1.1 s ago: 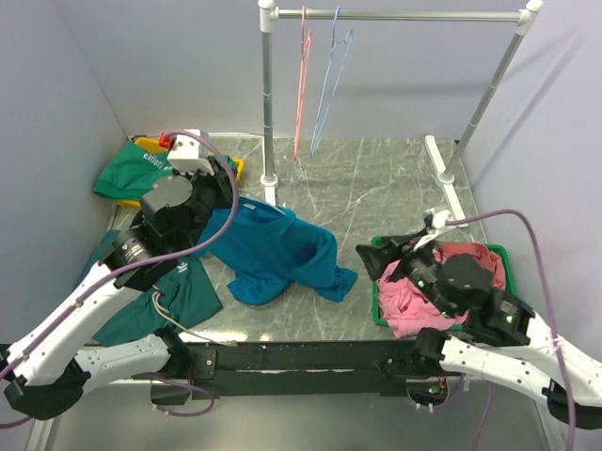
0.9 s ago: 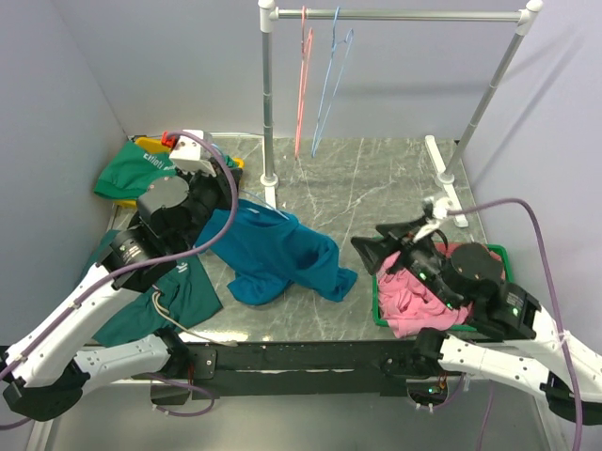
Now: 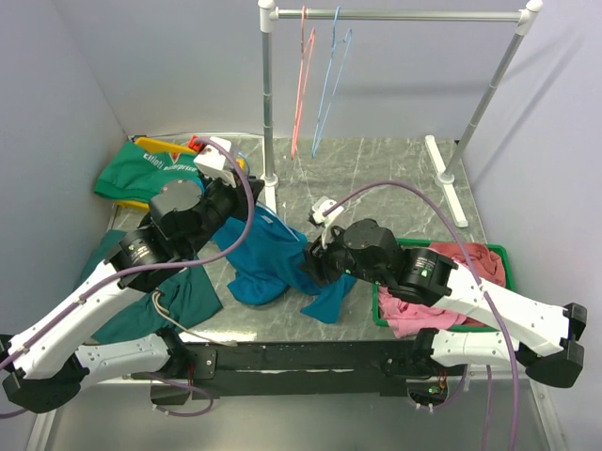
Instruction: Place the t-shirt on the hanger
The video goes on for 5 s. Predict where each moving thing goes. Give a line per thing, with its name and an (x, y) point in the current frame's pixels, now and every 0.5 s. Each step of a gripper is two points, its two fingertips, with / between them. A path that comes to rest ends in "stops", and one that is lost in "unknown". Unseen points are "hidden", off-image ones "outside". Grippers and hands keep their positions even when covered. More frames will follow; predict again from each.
teal blue t-shirt: (277, 257) (279, 262) (280, 266) (293, 263) (313, 252) (349, 212) (392, 166) (411, 148) (415, 152) (418, 159) (419, 159)
light blue wire hanger: (257, 209) (266, 215) (273, 219) (301, 218) (346, 208) (402, 154) (452, 85) (459, 58) (462, 61) (470, 66) (470, 68)
robot's left gripper: (259, 179)/(263, 181) (266, 185)/(270, 186) (258, 181)/(282, 190) (246, 177)/(282, 189) (212, 164)/(249, 171) (228, 167)/(264, 175) (237, 167)/(272, 180) (239, 162)/(275, 177) (259, 171)/(294, 188) (264, 178)/(299, 196) (266, 181)/(300, 197)
robot's right gripper: (298, 265)/(312, 250) (299, 265)/(304, 260) (309, 271)/(309, 271) (333, 282)/(333, 282) (359, 283)/(359, 283) (388, 216)/(388, 216) (426, 156)/(426, 156) (437, 130)/(437, 130) (445, 131)/(445, 131) (448, 135)/(449, 135) (449, 129)/(488, 143)

